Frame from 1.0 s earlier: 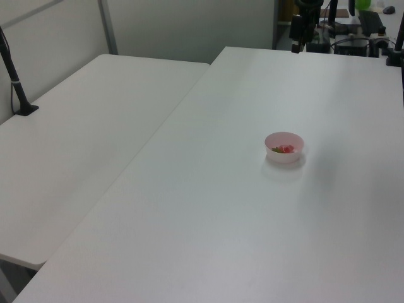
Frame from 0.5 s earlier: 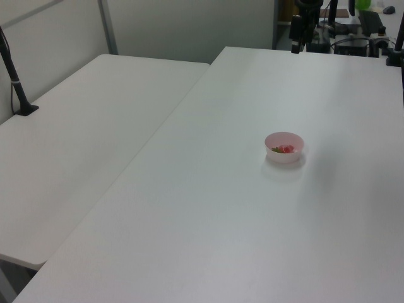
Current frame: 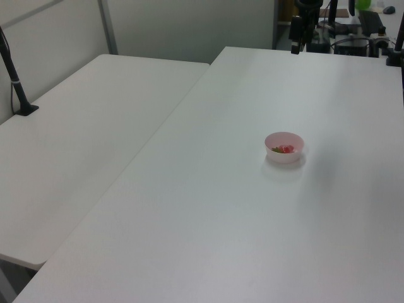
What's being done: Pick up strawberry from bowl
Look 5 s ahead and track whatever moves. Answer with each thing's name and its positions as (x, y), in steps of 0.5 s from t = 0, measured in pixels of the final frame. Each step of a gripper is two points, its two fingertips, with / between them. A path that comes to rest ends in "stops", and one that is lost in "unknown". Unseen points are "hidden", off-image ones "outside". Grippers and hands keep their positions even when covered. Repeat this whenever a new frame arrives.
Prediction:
gripper: (307, 43)/(295, 54) (307, 44)/(295, 54) (308, 58)/(307, 70) (296, 100)/(295, 114) (285, 130)/(293, 144) (280, 138)/(289, 153) (278, 146)/(286, 159) (277, 146)/(282, 156) (276, 135)/(281, 145) (278, 140)/(285, 153) (279, 148)/(283, 157)

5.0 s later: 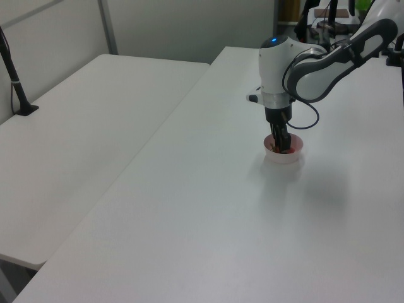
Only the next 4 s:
red strawberry: (283, 150) (283, 149) (280, 132) (291, 103) (313, 88) (314, 103) stops
gripper: (279, 148)/(283, 157) (279, 149)/(282, 156) (276, 132)/(279, 139) (288, 98)/(290, 104) (311, 88)/(313, 93) (312, 103)/(314, 109) (306, 78)/(304, 91) (310, 42)/(298, 53) (310, 29)/(297, 38)

